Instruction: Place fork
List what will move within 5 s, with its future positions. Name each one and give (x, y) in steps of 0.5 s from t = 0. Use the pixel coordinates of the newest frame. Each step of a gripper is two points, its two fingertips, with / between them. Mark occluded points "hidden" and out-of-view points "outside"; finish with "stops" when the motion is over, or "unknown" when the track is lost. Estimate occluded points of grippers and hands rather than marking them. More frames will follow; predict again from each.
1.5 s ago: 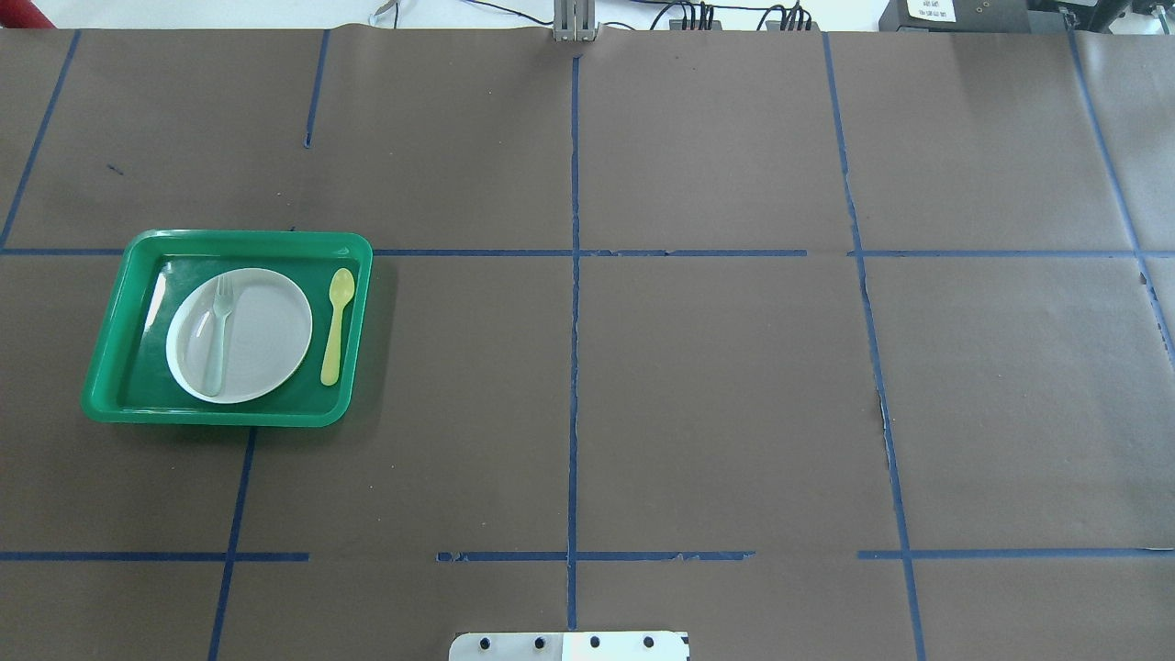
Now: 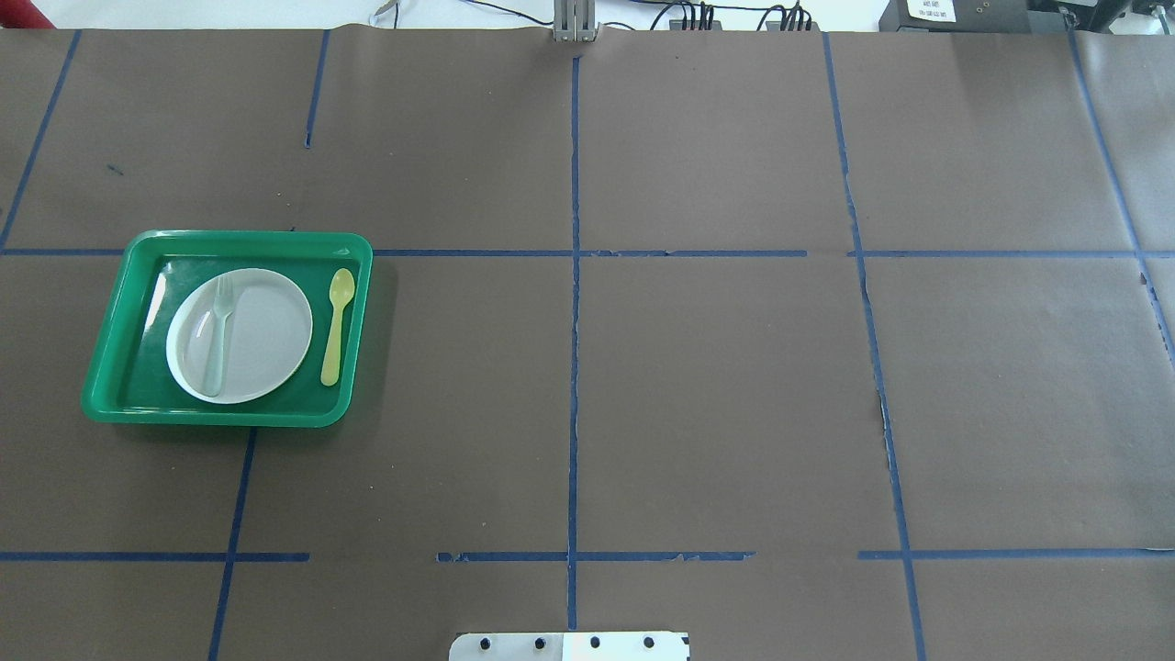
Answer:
pale green plastic fork: (218, 334) (218, 334) (218, 334) (218, 334) (218, 334) (219, 334) (220, 333) (203, 329) (150, 322) stops
robot's left gripper: outside (79, 274)/(149, 276) (159, 311)/(225, 312) (193, 331)/(251, 332) (200, 337)/(245, 338) (202, 339)/(239, 340) (215, 340)/(228, 341) (192, 335)/(204, 335) (141, 329)/(153, 329) stops

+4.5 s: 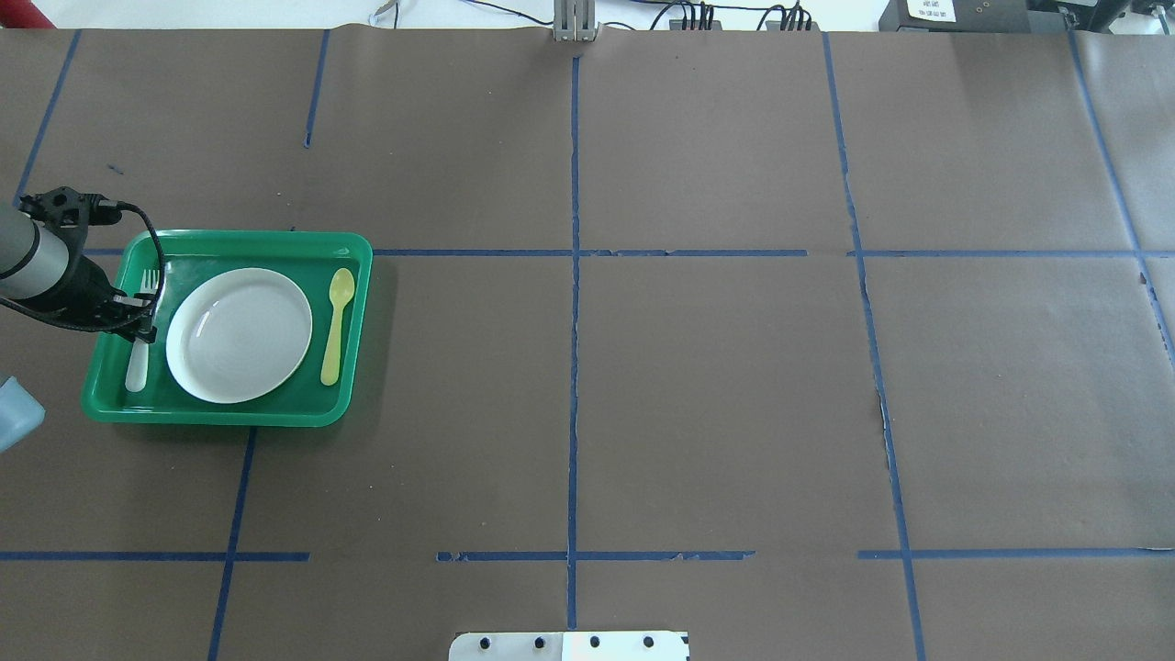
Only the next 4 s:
robot's left gripper: (137, 334)/(149, 335) (137, 335)/(151, 335) (106, 314)/(155, 313) (8, 251)/(67, 255) outside outside outside outside outside

